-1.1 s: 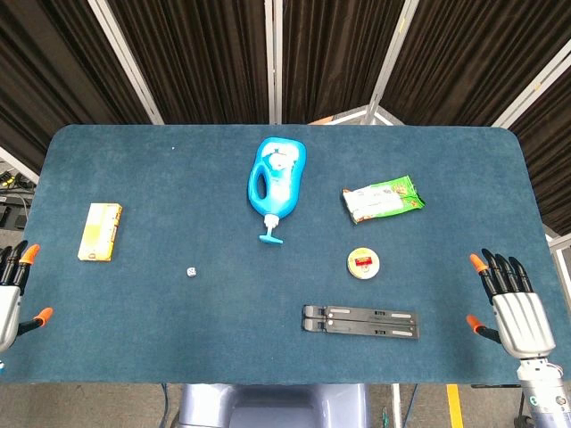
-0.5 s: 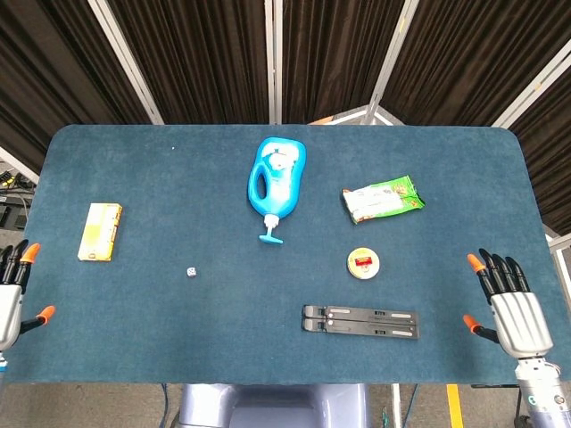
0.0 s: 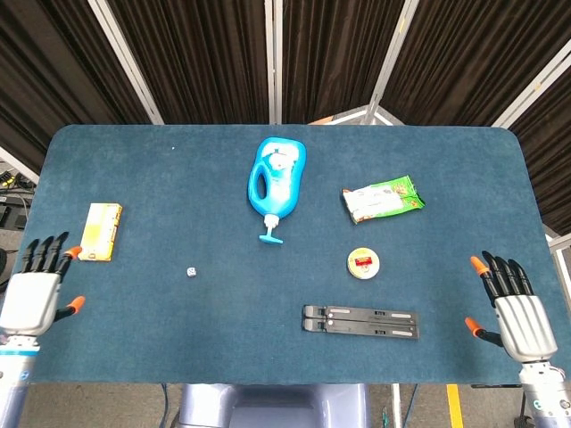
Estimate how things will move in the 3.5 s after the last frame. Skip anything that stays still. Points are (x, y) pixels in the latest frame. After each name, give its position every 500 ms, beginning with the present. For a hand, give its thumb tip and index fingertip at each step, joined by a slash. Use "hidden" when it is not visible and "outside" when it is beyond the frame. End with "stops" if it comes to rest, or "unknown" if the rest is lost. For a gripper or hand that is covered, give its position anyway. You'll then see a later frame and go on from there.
small white die: (191, 272) (191, 272) (191, 272) (191, 272) hidden hidden (209, 253) (220, 246)
left robot hand: (82, 299)/(79, 249) (137, 281)/(140, 251) (170, 277)/(173, 254) (187, 277)/(189, 263) (191, 277)/(193, 266) (195, 270)/(198, 260) (197, 254)/(203, 231) (193, 240)/(202, 198)

